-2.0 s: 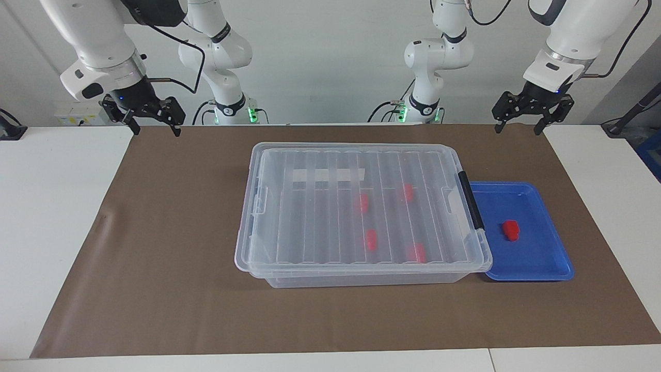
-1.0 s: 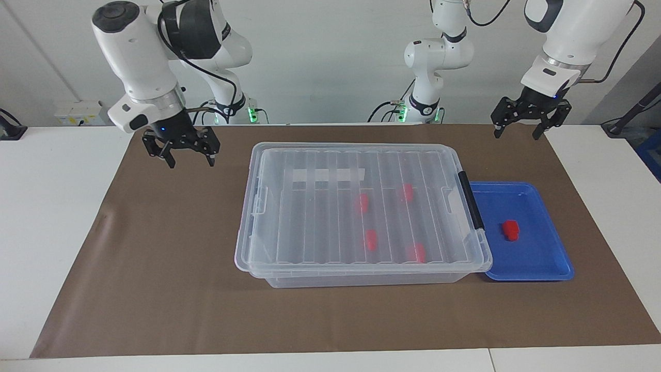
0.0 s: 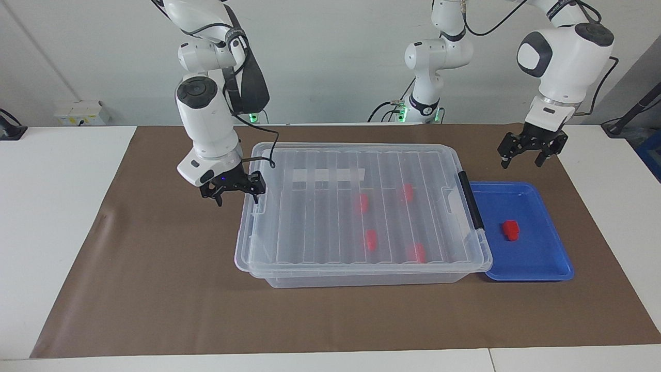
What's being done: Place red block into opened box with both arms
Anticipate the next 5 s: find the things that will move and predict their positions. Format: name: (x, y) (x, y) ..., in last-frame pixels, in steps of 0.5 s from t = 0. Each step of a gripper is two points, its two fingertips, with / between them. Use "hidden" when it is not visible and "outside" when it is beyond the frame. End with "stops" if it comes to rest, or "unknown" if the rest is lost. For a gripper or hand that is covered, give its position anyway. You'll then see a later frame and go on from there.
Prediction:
clear plastic box lid: (360, 207) (359, 207) (349, 207) (338, 207) (327, 208) (318, 208) (311, 208) (301, 208) (293, 208) (282, 208) (277, 208)
red block: (510, 229) (510, 229) (510, 229) (510, 229) (510, 229) (510, 229) (512, 229) (527, 213) (529, 177) (484, 168) (460, 182)
robot's left gripper: (507, 166)/(539, 164) (507, 193)/(537, 190) (505, 209)/(532, 206) (500, 220)/(527, 217) (497, 227)/(523, 224) (502, 229)/(516, 228) (504, 228)/(514, 227) (519, 213)/(530, 212) (523, 171)/(535, 170) (473, 164)/(485, 161) (446, 181)/(456, 178)
robot's right gripper: (222, 204)/(255, 201) (216, 204)/(250, 203) (208, 204)/(242, 204) (197, 204)/(232, 205) (185, 204)/(220, 207) (176, 203)/(211, 207) (170, 202)/(204, 206) (160, 202)/(195, 206) (152, 202)/(188, 205) (140, 201)/(176, 205) (136, 201)/(172, 205)

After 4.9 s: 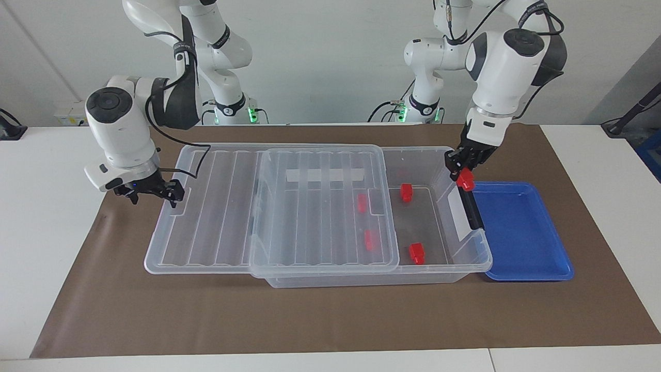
red block: (465, 180) (440, 194) (430, 206) (427, 216) (420, 227) stops
robot's left gripper: (455, 178)/(465, 175) (430, 194)/(439, 191) (421, 206)/(430, 203) (419, 216)/(428, 213) (414, 228)/(423, 225) (409, 230)/(427, 226) (414, 221)/(440, 214) (422, 208)/(449, 199) (461, 175)/(495, 168) (511, 152)/(548, 149) (527, 143)/(565, 143)
robot's right gripper: (137, 201)/(172, 205) (135, 201)/(171, 205) (132, 187)/(169, 191) (129, 153)/(166, 156) (127, 144)/(164, 148) (128, 144)/(164, 148) (135, 143)/(170, 147) (135, 142)/(171, 146) (135, 142)/(171, 146) (141, 151)/(168, 153) (140, 174)/(140, 174)

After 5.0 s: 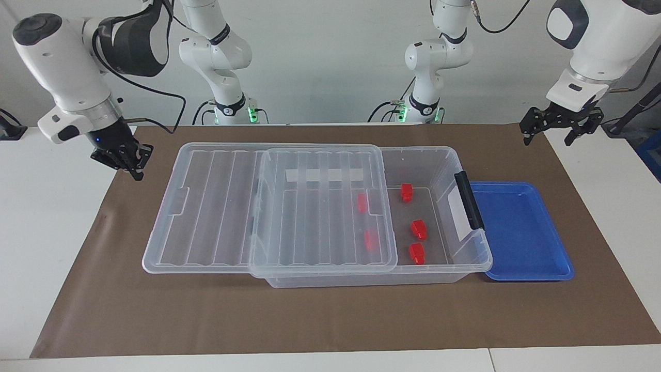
clear plastic box lid: (276, 208) (276, 208) (276, 208) (285, 208) (311, 207) (327, 207) (338, 207) (351, 207) (360, 207) stops
robot's left gripper: (530, 142)/(568, 142) (530, 138)/(569, 140) (516, 145)/(555, 149) (518, 145)/(557, 149) (517, 139)/(555, 144) stops
robot's right gripper: (139, 177)/(140, 177) (142, 207)/(143, 207) (151, 216)/(152, 216) (165, 219)/(165, 219) (191, 219)/(192, 219) (209, 217)/(209, 217) (222, 215)/(222, 215) (233, 213)/(234, 213) (241, 211)/(241, 211) (241, 211)/(241, 211) (192, 199)/(217, 198)

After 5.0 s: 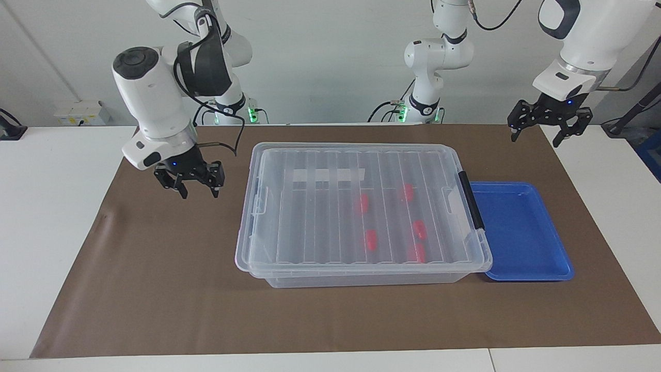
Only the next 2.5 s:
robot's right gripper: (185, 195)/(214, 194) (148, 147)/(185, 150) (139, 135)/(177, 139) stops

